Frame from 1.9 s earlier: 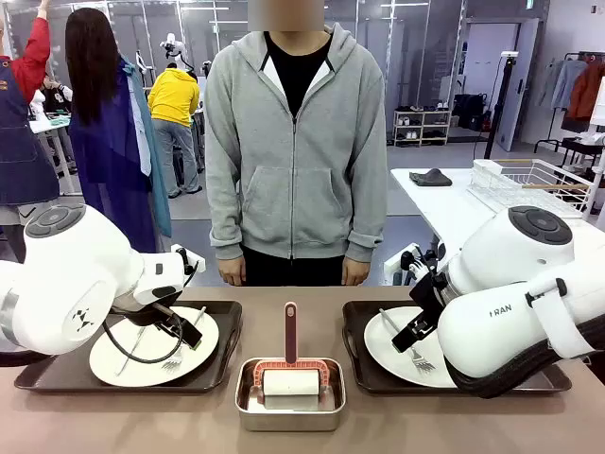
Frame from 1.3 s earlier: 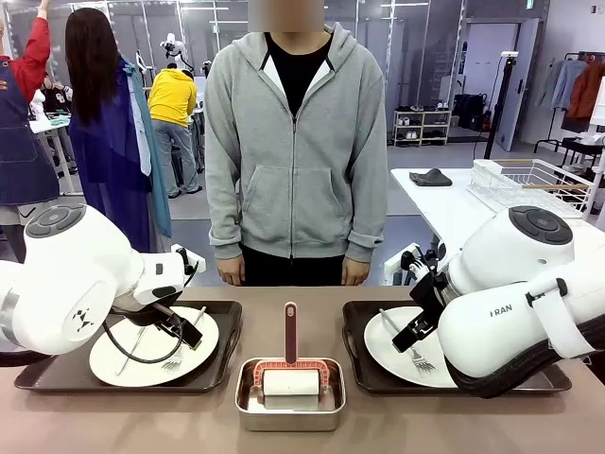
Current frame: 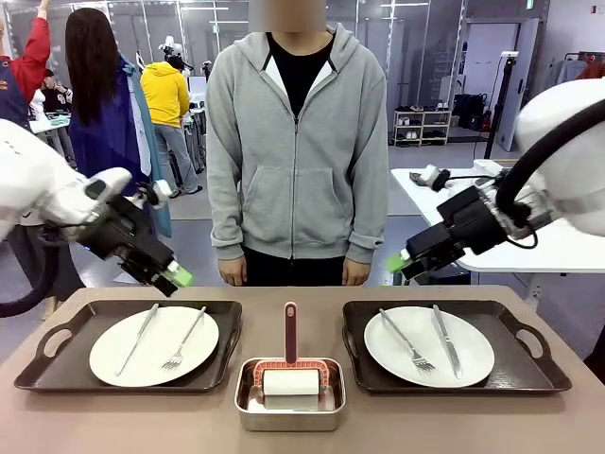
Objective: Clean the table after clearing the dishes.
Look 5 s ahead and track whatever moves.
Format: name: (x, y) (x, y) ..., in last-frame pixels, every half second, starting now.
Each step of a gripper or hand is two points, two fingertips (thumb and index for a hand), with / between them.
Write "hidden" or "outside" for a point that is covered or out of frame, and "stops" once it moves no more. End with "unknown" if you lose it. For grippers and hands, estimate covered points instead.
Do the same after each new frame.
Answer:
dark brown tray: (137, 346) (137, 346) (137, 346) (137, 346) (137, 346) (137, 346) (137, 346) (138, 345) (139, 344) (195, 305) (338, 245)
white plate: (154, 346) (154, 346) (154, 346) (154, 346) (154, 346) (154, 346) (154, 346) (155, 345) (155, 344) (214, 302) (344, 239)
silver knife: (137, 340) (137, 340) (137, 340) (137, 340) (137, 340) (137, 340) (137, 340) (137, 339) (137, 339) (194, 299) (331, 243)
silver fork: (184, 340) (184, 340) (184, 340) (184, 340) (184, 340) (184, 340) (184, 340) (185, 339) (185, 339) (239, 296) (357, 234)
hand on the left: (245, 279)/(239, 286) (247, 280)/(241, 286) (249, 279)/(243, 286) (249, 279)/(243, 286) (249, 279)/(244, 286) (237, 277)/(232, 284) (207, 272)/(203, 281) (130, 297)/(124, 305) (54, 322)/(44, 328) (112, 294)/(104, 301) (292, 246)/(291, 268)
hand on the right: (343, 281)/(349, 286) (345, 281)/(350, 286) (346, 281)/(352, 286) (346, 281)/(352, 286) (347, 281)/(352, 286) (341, 281)/(347, 286) (327, 280)/(333, 286) (282, 298)/(289, 307) (236, 317)/(246, 328) (279, 273)/(286, 283) (352, 208)/(364, 215)
robot's left gripper: (189, 289)/(175, 294) (158, 258)/(165, 286) (162, 258)/(168, 285) (145, 252)/(151, 280) (10, 227)/(23, 260) outside stops
robot's right gripper: (405, 278)/(388, 270) (414, 282)/(417, 255) (415, 282)/(417, 255) (439, 271)/(443, 242) (567, 257)/(581, 221) outside stops

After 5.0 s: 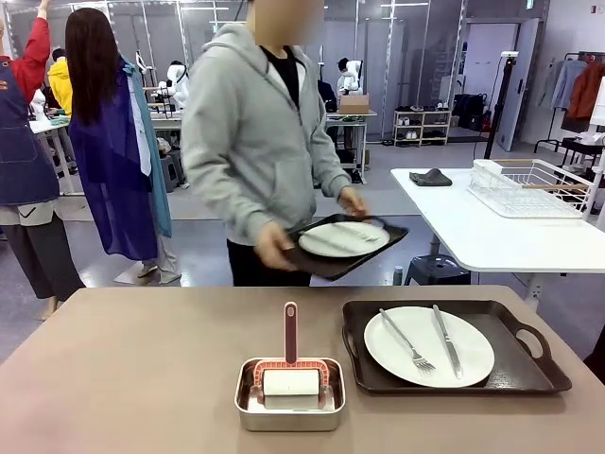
dark brown tray: (338, 245) (402, 218) (444, 206) (450, 201) stops
white plate: (344, 239) (401, 213) (439, 201) (443, 198) stops
silver knife: (331, 243) hidden hidden hidden (444, 200) (444, 199) (443, 199) (440, 177) (445, 145) (449, 140) (445, 144)
silver fork: (357, 234) hidden hidden hidden (448, 193) stops
dark gray cloth: (431, 178) (431, 178) (431, 178) (431, 178) (431, 178) (431, 178) hidden (439, 142) (445, 140) stops
hand on the left: (292, 246)/(291, 268) (389, 219)/(393, 237) (459, 203)/(463, 218) (465, 203)/(467, 216) (461, 201)/(463, 211) (456, 192)/(453, 201) (450, 193)/(445, 201) (449, 174)/(448, 180) (448, 148)/(447, 156) (441, 141)/(440, 150) (435, 141)/(435, 149)
hand on the right: (352, 208)/(364, 215) outside outside outside outside outside outside (423, 137)/(428, 140) outside outside outside
robot's left gripper: outside outside (139, 194)/(133, 217) (249, 244)/(232, 251) (288, 278)/(274, 269) (290, 315)/(282, 302) (286, 330)/(288, 314) (292, 327)/(294, 309) (292, 339)/(295, 321) (288, 346)/(293, 328) (291, 345)/(296, 331)

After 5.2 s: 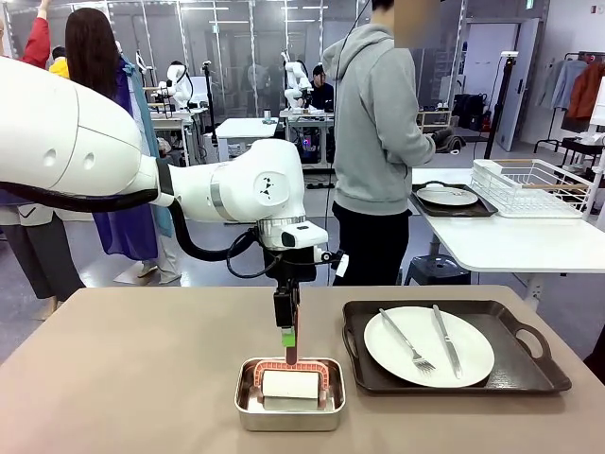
pink lint roller: (291, 364) (291, 364) (290, 351) (253, 249) (195, 245) (195, 286) (196, 287) (196, 316) (190, 335) (163, 339) (124, 334)
silver knife: (443, 145) (439, 138) (439, 154) (441, 150) (484, 130) (493, 164) hidden hidden hidden hidden hidden
silver fork: (448, 193) (448, 193) (448, 193) (448, 193) (448, 193) (448, 193) (448, 193) (448, 193) (448, 190) (445, 177) (444, 169)
dark gray cloth: (445, 142) (435, 136) (438, 149) (441, 149) (416, 156) (417, 159) (414, 163) hidden hidden (446, 164) (446, 162)
hand on the left: (433, 140)/(434, 149) (441, 138)/(443, 145) (437, 142)/(437, 152) (436, 143)/(437, 151) (478, 136)/(480, 143) (500, 149)/(498, 160) (482, 171)/(477, 180) (445, 191)/(437, 197) (450, 185)/(442, 192) (452, 163)/(447, 172) (451, 152)/(448, 162)
robot's left gripper: (291, 343)/(294, 335) (292, 343)/(294, 337) (291, 333)/(292, 328) (248, 229)/(244, 228) (184, 225)/(178, 227) (184, 268)/(177, 271) (186, 263)/(178, 266) (186, 298)/(179, 302) (180, 320)/(173, 325) (157, 324)/(151, 329) (87, 326)/(80, 331)

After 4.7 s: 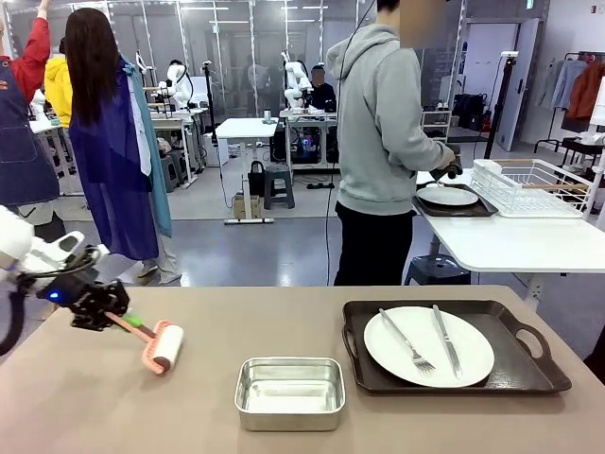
pink lint roller: (152, 340) (106, 329) (60, 318) (13, 307) (14, 310) (15, 313) (83, 287) (196, 297) (243, 324) (290, 351) (301, 345)
white plate: (447, 197) (447, 197) (447, 197) (447, 197) (447, 197) (447, 197) (447, 197) (447, 197) (445, 192) (442, 188) (444, 173)
silver fork: (444, 172) (444, 167) (444, 163) (444, 158) (452, 150) (459, 143) (499, 140) (493, 168) hidden hidden hidden
dark gray cloth: (446, 164) (446, 161) (446, 159) (446, 156) (435, 155) (424, 154) (421, 157) (419, 161) (425, 154) (432, 148) (458, 162)
hand on the left: (453, 154)/(449, 165) (449, 151)/(447, 161) (446, 148)/(444, 158) (442, 145)/(441, 154) (453, 141)/(454, 149) (463, 138)/(466, 144) (502, 140)/(502, 149) (498, 160)/(493, 170) (479, 173)/(475, 182) (460, 185)/(458, 194) (444, 165)/(444, 174)
robot's left gripper: (132, 325)/(126, 330) (59, 324)/(52, 329) (17, 310)/(9, 314) outside outside outside (79, 268)/(73, 266) (198, 284)/(198, 277) (246, 318)/(249, 309) (291, 332)/(293, 323) (302, 326)/(302, 320)

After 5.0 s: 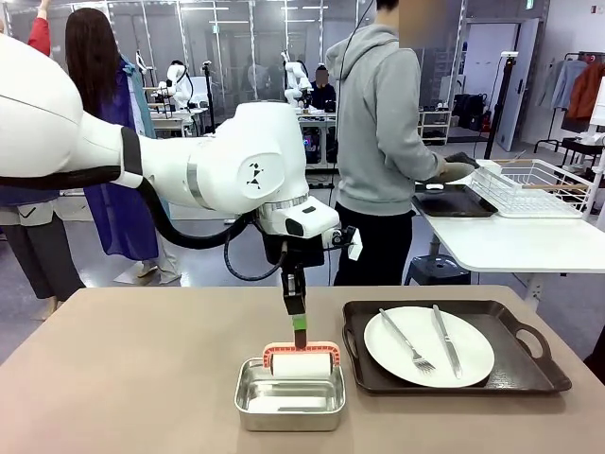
pink lint roller: (301, 345) (288, 358) (286, 361) stops
white plate: (444, 173) (466, 168) (461, 161) (463, 156) (468, 152) (517, 143) (546, 154) (551, 166) stops
dark gray cloth: (458, 162) (456, 161) (452, 162) (453, 163) (454, 163) (441, 166) (427, 171) (420, 174) (416, 176) (423, 178) (425, 179)
hand on the left: (444, 165)/(444, 174) (456, 161)/(455, 171) (453, 153)/(454, 163) (457, 149)/(458, 159) (462, 147)/(463, 157) (518, 131)/(517, 143) (561, 132)/(559, 146) (563, 146)/(562, 161) (517, 174)/(515, 186) (427, 216)/(418, 225) (394, 228)/(384, 236)
robot's left gripper: (302, 326)/(302, 320) (292, 337)/(292, 331) (288, 339)/(288, 334) (281, 341)/(283, 324) (282, 332)/(285, 313) (281, 328)/(283, 308) (281, 330)/(284, 310) (285, 318)/(285, 299) (244, 224)/(233, 231) (99, 199)/(101, 231) outside

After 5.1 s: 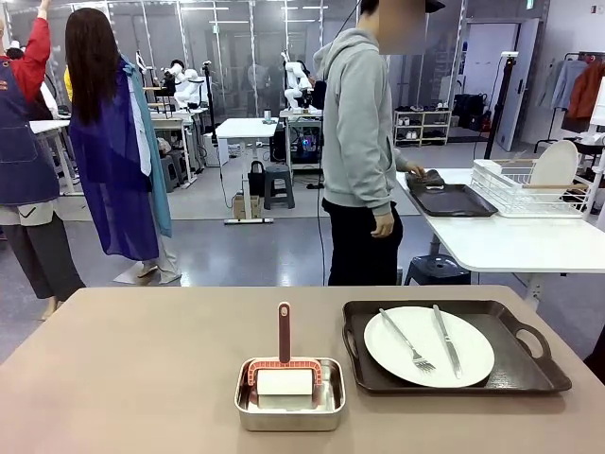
dark brown tray: (449, 347) (449, 347) (449, 347) (449, 347) (449, 347) (449, 347) (449, 347) (419, 322) (369, 248) (399, 215) (438, 195)
white plate: (429, 347) (429, 347) (429, 347) (429, 347) (429, 347) (429, 347) (429, 347) (404, 320) (360, 249) (397, 215) (436, 191)
silver knife: (448, 341) (448, 341) (448, 341) (448, 341) (448, 341) (448, 341) (448, 341) (421, 313) (370, 243) (400, 211) (437, 188)
silver fork: (407, 342) (407, 342) (407, 342) (407, 342) (407, 342) (407, 342) (407, 342) (384, 317) (346, 249) (389, 216) (432, 193)
hand on the left: (390, 229)/(380, 236) (405, 222)/(396, 230) (397, 223)/(389, 231) (299, 242)/(293, 250) (247, 258)/(243, 265) (278, 271)/(281, 280) (337, 315)/(335, 338) (332, 298)/(324, 320) (306, 234)/(309, 260) (365, 207)/(371, 229) (425, 187)/(432, 203)
hand on the right: (416, 173)/(423, 176) outside outside outside (349, 253)/(349, 262) (436, 266)/(444, 275) (525, 326)/(543, 333) (485, 288)/(495, 294) (406, 219)/(414, 225) (402, 191)/(413, 193) (414, 169)/(424, 171)
robot's right gripper: outside outside outside outside outside outside outside outside outside outside (474, 200)/(468, 171)

